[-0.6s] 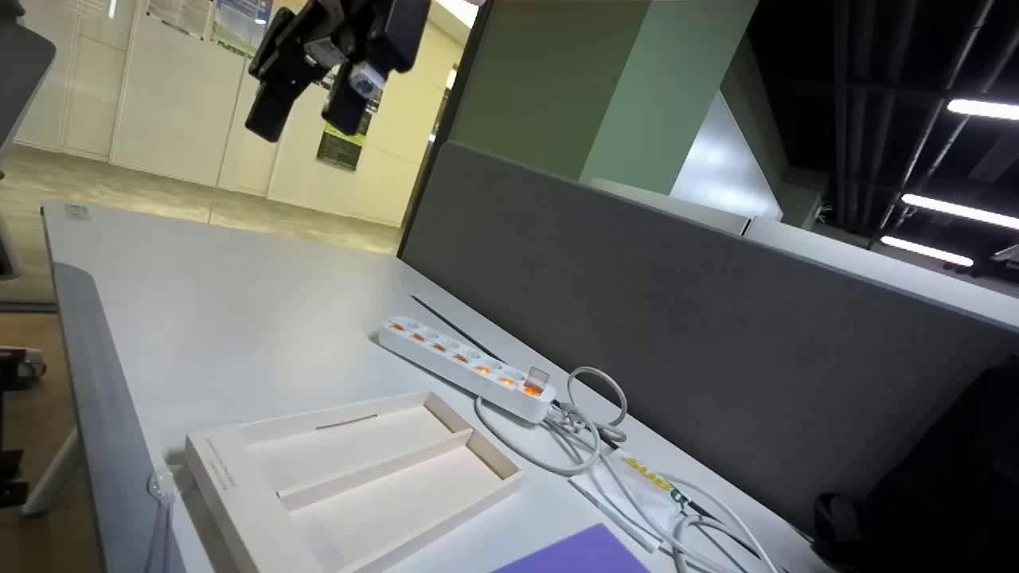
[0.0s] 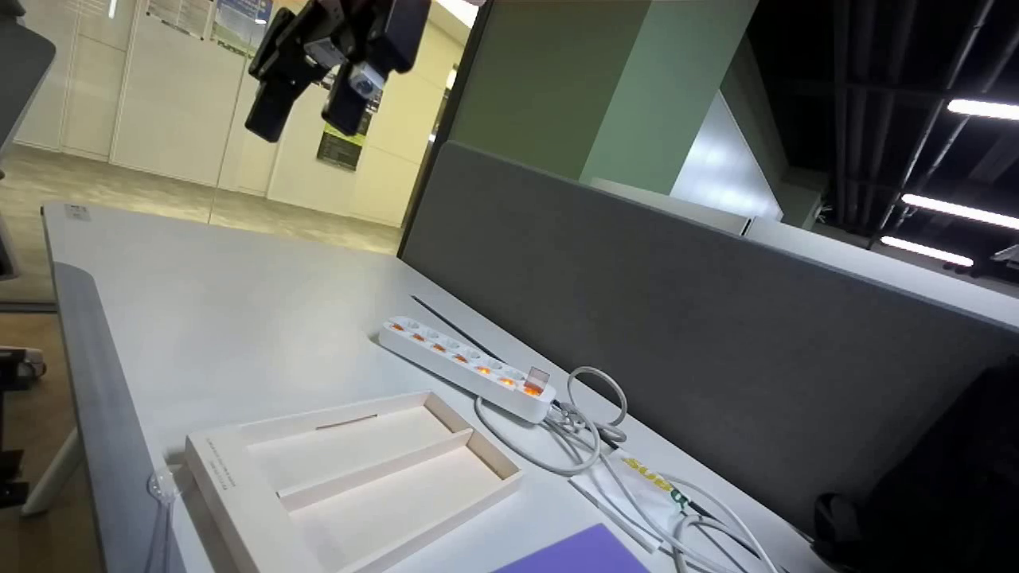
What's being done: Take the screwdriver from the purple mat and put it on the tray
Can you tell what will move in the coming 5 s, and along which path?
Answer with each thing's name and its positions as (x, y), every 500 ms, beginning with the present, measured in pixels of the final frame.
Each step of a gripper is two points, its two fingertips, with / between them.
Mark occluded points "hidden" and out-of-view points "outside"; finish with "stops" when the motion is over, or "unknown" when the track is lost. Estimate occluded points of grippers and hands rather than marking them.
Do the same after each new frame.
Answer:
gripper: (339, 126)/(266, 132) (339, 126)/(266, 132) (366, 153)/(300, 160) (445, 238)/(389, 238) (513, 331)/(464, 305) (506, 376)/(472, 325) (520, 407)/(492, 351) (514, 490)/(497, 420) outside/(522, 497) outside/(525, 522) outside/(519, 538)

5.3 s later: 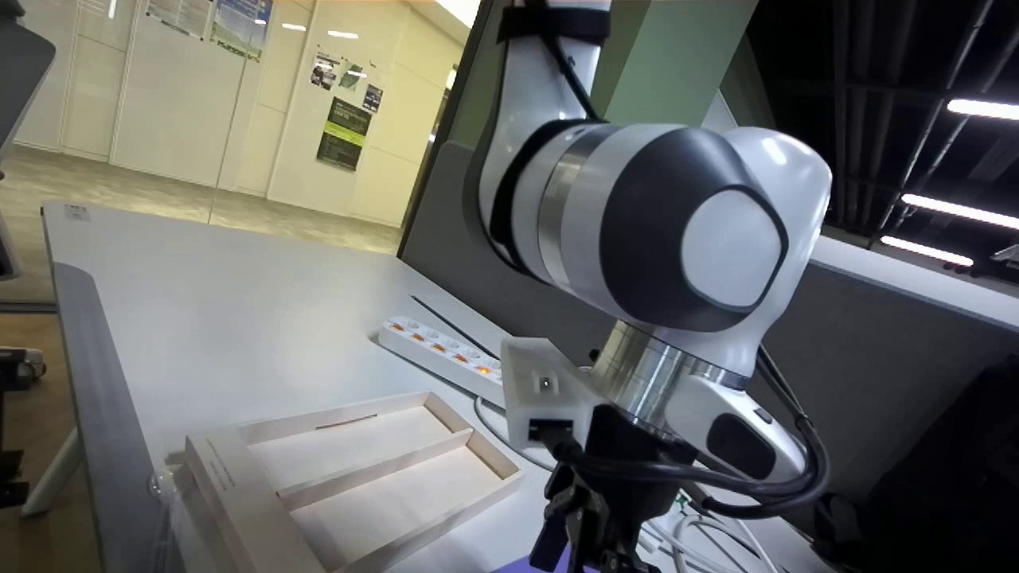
clear-handled screwdriver: hidden hidden hidden hidden hidden hidden hidden (513, 431) (491, 444) (464, 465) (473, 472)
gripper: outside/(540, 570) outside outside/(573, 571) outside outside outside (580, 518)/(572, 506) (552, 441)/(544, 432) (523, 446)/(515, 437) (497, 467)/(489, 458) (505, 474)/(497, 465)

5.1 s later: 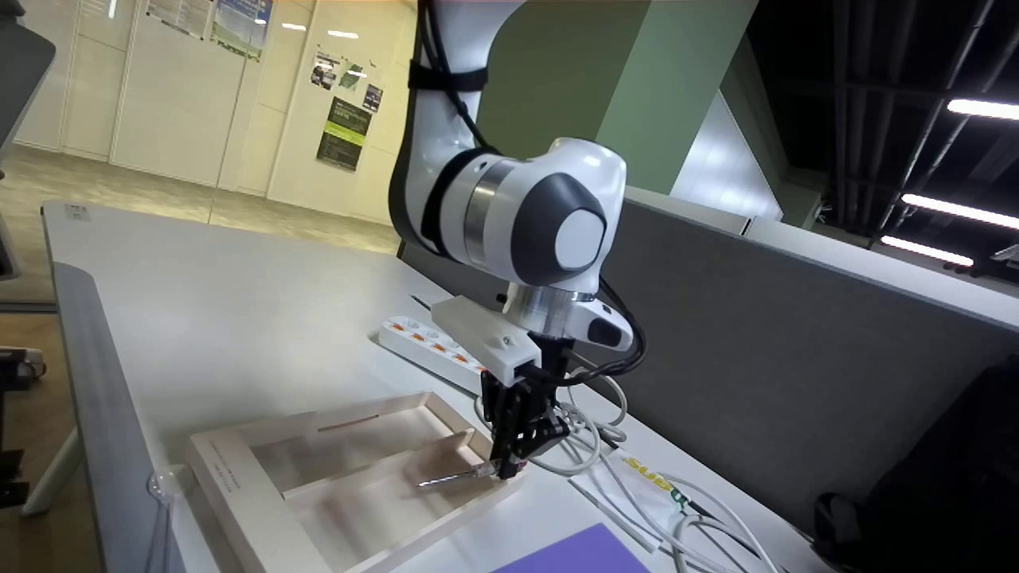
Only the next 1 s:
gripper: (506, 474)/(498, 465) (519, 483)/(490, 449) (525, 475)/(485, 426)

